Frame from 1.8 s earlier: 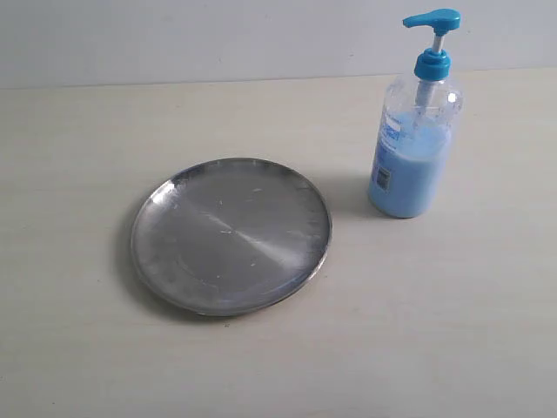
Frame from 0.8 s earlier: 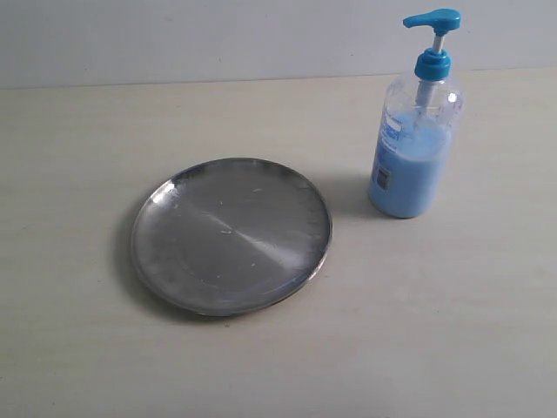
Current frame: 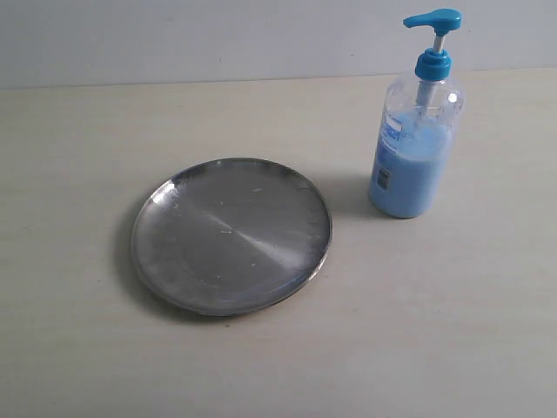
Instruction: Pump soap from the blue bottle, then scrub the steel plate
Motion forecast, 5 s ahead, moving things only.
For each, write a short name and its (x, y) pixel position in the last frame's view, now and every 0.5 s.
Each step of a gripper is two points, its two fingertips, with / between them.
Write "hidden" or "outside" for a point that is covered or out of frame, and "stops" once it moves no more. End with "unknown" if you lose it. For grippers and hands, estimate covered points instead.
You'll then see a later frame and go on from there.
robot's right gripper: outside outside outside outside outside (526, 132)/outside (475, 125)/(549, 114) (454, 190)/(521, 177) (425, 214)/(493, 202) (411, 160)/(481, 147) (396, 165)/(472, 150)

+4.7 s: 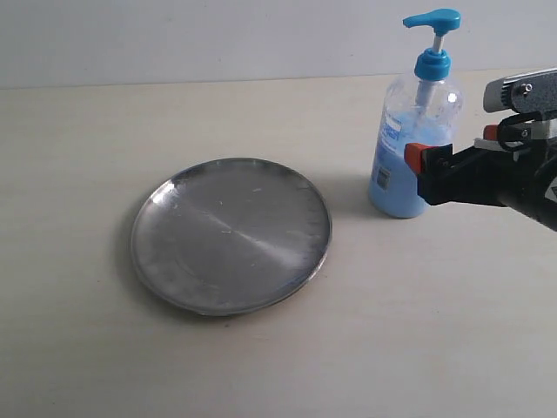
blue soap pump bottle: (417, 131) (417, 131) (417, 131) (417, 131) (417, 131) (422, 123) (406, 112) (374, 138) (358, 148) (355, 154) (355, 156)
robot's right gripper: (406, 153)/(482, 138) (393, 162)/(467, 147) (389, 145)/(462, 132) (374, 125)/(444, 114) (373, 125)/(436, 116) (373, 126)/(437, 115) (359, 102)/(430, 79) (326, 137)/(399, 108) (316, 150)/(386, 122) (315, 155)/(384, 128) (315, 153)/(383, 126)

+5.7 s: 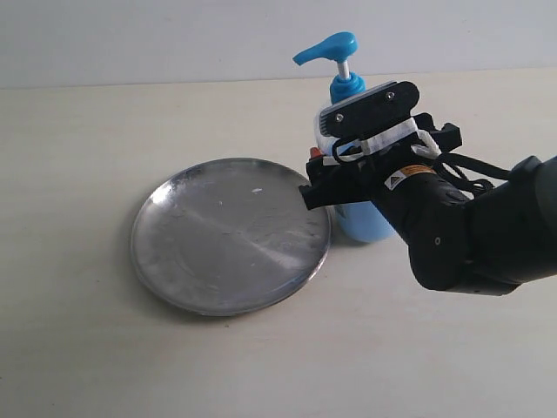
robot's left gripper: outside outside outside outside outside outside (7, 86)/(8, 86) (101, 14)/(102, 13) outside (341, 23)/(341, 22) (300, 56)/(300, 56)

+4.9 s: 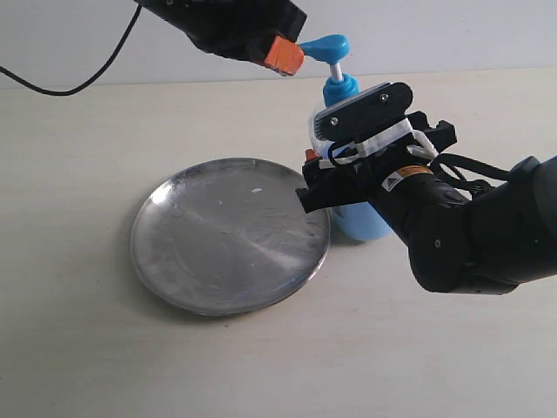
blue soap pump bottle: (351, 156) (351, 156) (351, 156) (351, 156) (351, 156) (351, 156) (352, 156) (354, 157) (353, 157) (355, 155) (364, 155)
robot's left gripper: (305, 58)/(305, 59) (330, 1)/(331, 1) (335, 24)/(335, 23) (347, 23)/(347, 23) (345, 28)/(345, 28) (341, 35)/(342, 35) (352, 44)/(353, 44) (353, 58)/(354, 58) (350, 70)/(350, 70) (345, 15)/(346, 15) outside

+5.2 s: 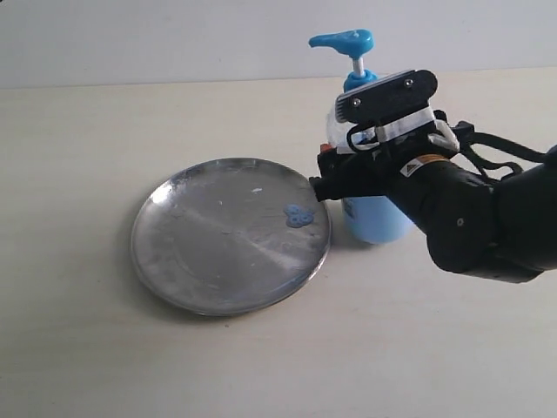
blue soap pump bottle: (367, 154) (405, 141) (425, 152) (428, 152) (430, 152) (430, 152) (431, 155) stops
robot's left gripper: outside outside outside (188, 47)/(188, 47) (183, 64)/(183, 64) (171, 94)/(172, 94) (173, 88)/(174, 88) (178, 110)/(178, 110) (182, 147)/(183, 148) (222, 181)/(223, 181) (287, 188)/(288, 188)
robot's right gripper: (322, 149)/(392, 124) (357, 132)/(429, 119) (378, 143)/(448, 133) (385, 143)/(455, 135) (384, 141)/(454, 132) (383, 143)/(455, 134) (386, 129)/(472, 119) (422, 148)/(519, 134) (528, 226)/outside outside outside

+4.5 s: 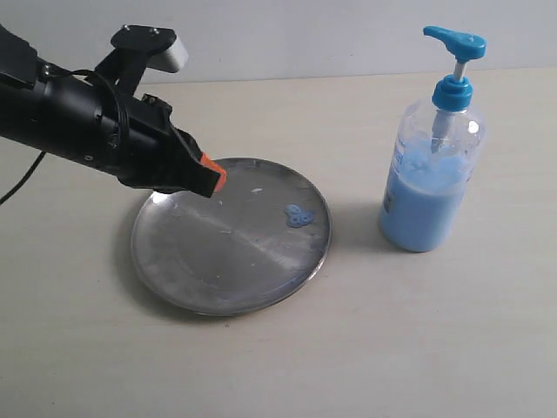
robot's left gripper: (222, 181)/(223, 181) (287, 188)/(288, 188) (319, 197)/(320, 197) (307, 215)/(308, 215) (307, 210)/(307, 210) (322, 223)/(323, 223) (311, 209)/(311, 209) (296, 216)/(296, 217) (314, 225)/(315, 225) (295, 213)/(296, 213) (309, 228)/(310, 228)

